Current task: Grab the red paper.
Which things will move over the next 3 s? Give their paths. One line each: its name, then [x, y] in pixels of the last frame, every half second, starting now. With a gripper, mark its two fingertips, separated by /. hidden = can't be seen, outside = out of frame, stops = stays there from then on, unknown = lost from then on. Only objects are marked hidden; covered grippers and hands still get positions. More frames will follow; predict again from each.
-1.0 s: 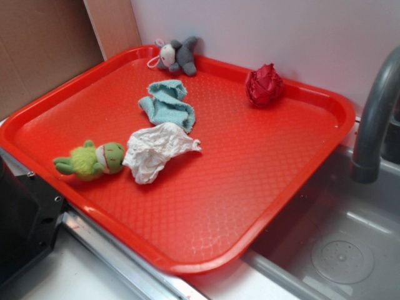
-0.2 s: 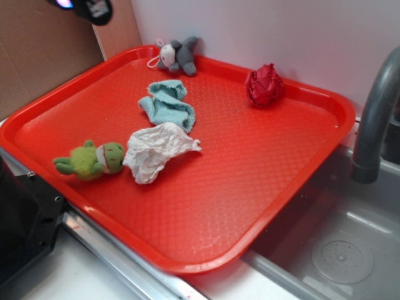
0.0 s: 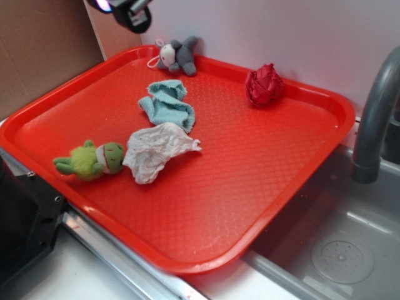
robot's right gripper: [115, 13]/[141, 26] [129, 14]/[155, 28] [193, 27]/[219, 46] [233, 66]/[263, 88] [260, 87]/[291, 107] [264, 90]/[288, 107] [260, 68]/[274, 77]

